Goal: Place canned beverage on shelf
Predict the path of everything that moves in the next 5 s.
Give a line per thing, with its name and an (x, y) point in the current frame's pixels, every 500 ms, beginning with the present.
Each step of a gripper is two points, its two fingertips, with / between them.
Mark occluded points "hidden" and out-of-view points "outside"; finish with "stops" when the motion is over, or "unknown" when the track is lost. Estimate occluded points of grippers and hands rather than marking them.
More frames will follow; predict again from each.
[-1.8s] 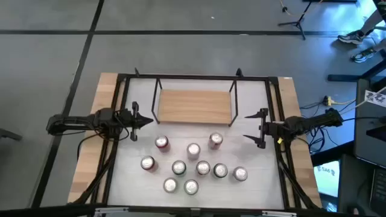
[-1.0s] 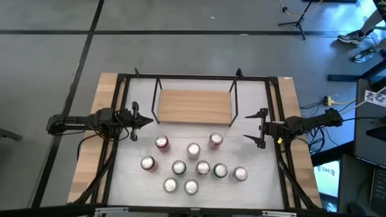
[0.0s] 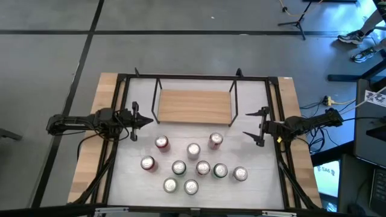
robot's left gripper: (154, 121)/(154, 121) (154, 118)/(154, 118) (152, 109)/(153, 113) (151, 106)/(152, 112) (150, 102)/(149, 109) (167, 104)/(167, 114) (172, 115)/(172, 126) (163, 129)/(163, 140) (163, 131)/(162, 142) (162, 133)/(161, 144) (164, 136)/(162, 146)
robot's right gripper: (243, 132)/(245, 115) (243, 132)/(245, 116) (243, 132)/(245, 116) (243, 132)/(245, 116) (245, 138)/(243, 122) stops

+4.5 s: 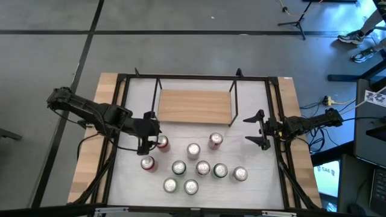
red soda can: (162, 143) (162, 143) (162, 143) (162, 143) (162, 143) (162, 143) (162, 143) (163, 143) (170, 140) (173, 123) (175, 103)
robot's left gripper: (162, 133)/(161, 144) (164, 136)/(162, 146) (164, 136)/(164, 146) (164, 133)/(164, 147) (161, 131)/(161, 147) (163, 134)/(164, 149) (163, 133)/(164, 148) (163, 135)/(164, 147) (169, 134)/(170, 145) (179, 111)/(181, 122) (173, 84)/(177, 95)

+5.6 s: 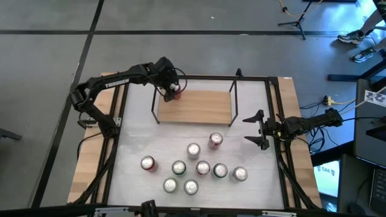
robot's left gripper: (174, 84)/(177, 93) (172, 83)/(175, 93) (170, 81)/(174, 92) (171, 81)/(174, 92) (171, 81)/(174, 92) (168, 78)/(173, 91) (170, 74)/(175, 88) (179, 76)/(183, 90) (185, 86)/(189, 101) (188, 99)/(190, 115) (187, 111)/(188, 127)
robot's right gripper: (244, 137)/(243, 121) (244, 137)/(243, 121) (244, 137)/(243, 121) (244, 137)/(243, 121) (244, 137)/(243, 121) (244, 137)/(243, 121) (247, 135)/(244, 119) (254, 129)/(250, 114) (248, 131)/(243, 116) (230, 138)/(229, 121) (216, 144)/(218, 127)

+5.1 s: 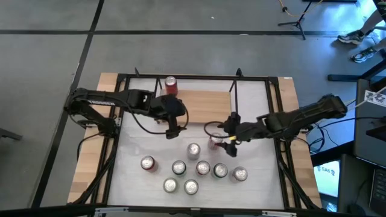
red soda can with white lettering: (215, 141) (215, 141) (215, 141) (215, 141) (215, 141) (210, 135) (203, 126) (198, 110) (194, 95) (191, 89) (190, 89)
robot's left gripper: (184, 111)/(186, 128) (181, 112)/(184, 129) (181, 112)/(184, 129) (181, 112)/(184, 129) (179, 109)/(181, 127) (153, 98)/(157, 115) (154, 104)/(157, 120) (157, 106)/(160, 121) (157, 105)/(161, 120) (156, 101)/(161, 116) (156, 101)/(161, 116)
robot's right gripper: (214, 143)/(217, 127) (208, 142)/(216, 129) (209, 141)/(218, 129) (209, 144)/(217, 133) (210, 143)/(216, 134) (206, 143)/(212, 134) (200, 126)/(204, 116) (197, 98)/(200, 88) (192, 88)/(194, 79) (188, 91)/(191, 82) (187, 89)/(190, 80)

